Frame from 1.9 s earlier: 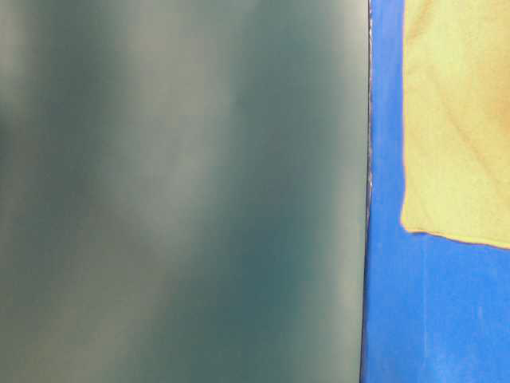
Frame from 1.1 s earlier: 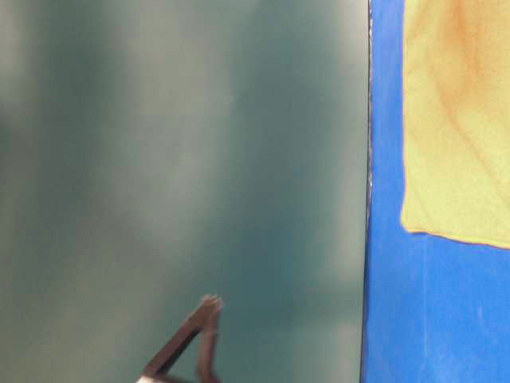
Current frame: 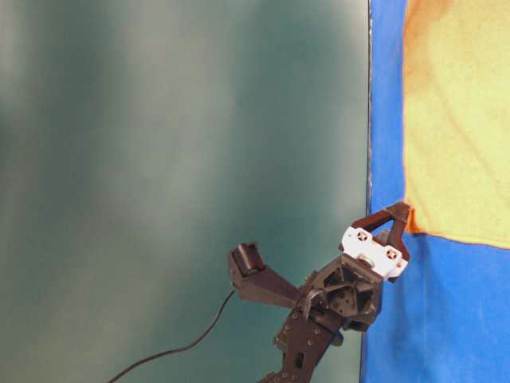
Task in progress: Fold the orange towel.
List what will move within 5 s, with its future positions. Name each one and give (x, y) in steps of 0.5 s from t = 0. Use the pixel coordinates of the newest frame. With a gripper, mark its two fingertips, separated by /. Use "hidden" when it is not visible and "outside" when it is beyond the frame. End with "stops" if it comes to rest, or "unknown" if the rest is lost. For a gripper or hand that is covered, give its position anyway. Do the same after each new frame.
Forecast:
orange towel: (459, 120) (458, 120) (438, 117) (430, 115) (442, 117) (470, 121) (479, 118) (481, 120) stops
robot's left gripper: (381, 231)/(401, 200) (403, 211)/(405, 210) (364, 202)/(366, 200) (347, 203)/(349, 202) (366, 210)/(368, 210) (449, 233)/(453, 234) (493, 220)/(498, 221) (438, 221)/(497, 233) (360, 216)/(396, 213) (428, 213)/(469, 203) (443, 209)/(465, 204)

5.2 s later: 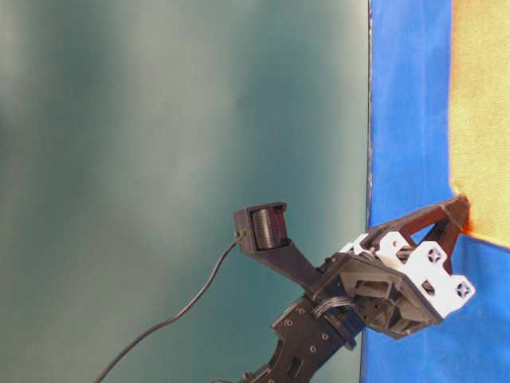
orange towel: (481, 123) (477, 125) (415, 122) (396, 109) (385, 63) (367, 32) (360, 24) (351, 8) (438, 50) (452, 106) (455, 121)
robot's left gripper: (461, 203)/(465, 203) (447, 215)/(451, 215) (312, 214)/(314, 214) (305, 205)/(307, 204) (273, 75)/(275, 74) outside outside outside (427, 34)/(432, 32) (448, 96)/(461, 93) (414, 98)/(468, 85)
robot's right gripper: outside outside outside outside (295, 1)/outside (278, 94)/(273, 86) (273, 64)/(267, 56) (284, 42)/(278, 35) (322, 153)/(314, 147) (329, 170)/(321, 164) (338, 183)/(312, 166)

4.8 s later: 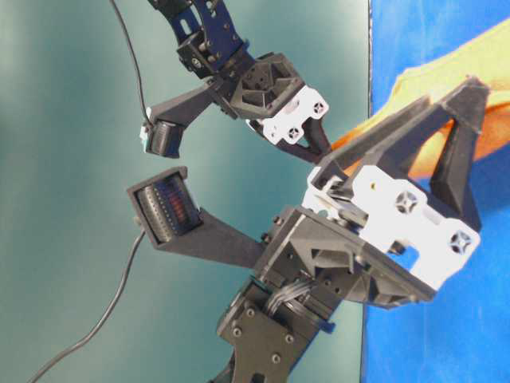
orange towel: (454, 112) (456, 136) (456, 136) (456, 136) (456, 136) (456, 136) (456, 136) (456, 136) (454, 136) (444, 134) (431, 135)
robot's left gripper: (428, 100)/(482, 88) (338, 141)/(380, 144) (258, 251)/(277, 258) (244, 320)/(255, 329) (246, 313)/(257, 321) (293, 232)/(308, 214) (377, 207)/(397, 184) (387, 198)/(394, 191) (392, 191)/(394, 188) (354, 194)/(356, 192) (341, 199)/(343, 197)
robot's right gripper: (334, 179)/(314, 165) (316, 165)/(292, 148) (259, 75)/(247, 66) outside outside (315, 54)/(308, 36) (397, 101)/(384, 78) (404, 91)/(399, 82) (404, 91)/(399, 83) (378, 95)/(373, 86) (354, 98)/(350, 90)

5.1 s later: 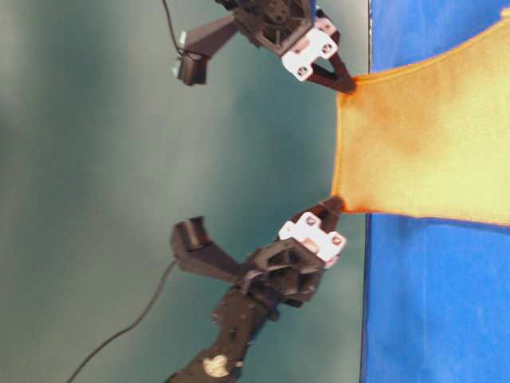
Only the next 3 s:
orange towel: (429, 135) (421, 130) (448, 123) (459, 123) (470, 123) stops
robot's left gripper: (330, 198)/(333, 196) (329, 211)/(332, 210) (400, 211)/(404, 212) (461, 209)/(466, 209) (449, 209)/(483, 211) (349, 240)/(385, 253) (238, 346)/(257, 373)
robot's right gripper: (345, 96)/(341, 88) (335, 65)/(331, 61) (407, 44)/(399, 43) (453, 40)/(443, 39) (481, 43)/(451, 43) (344, 35)/(331, 36) outside

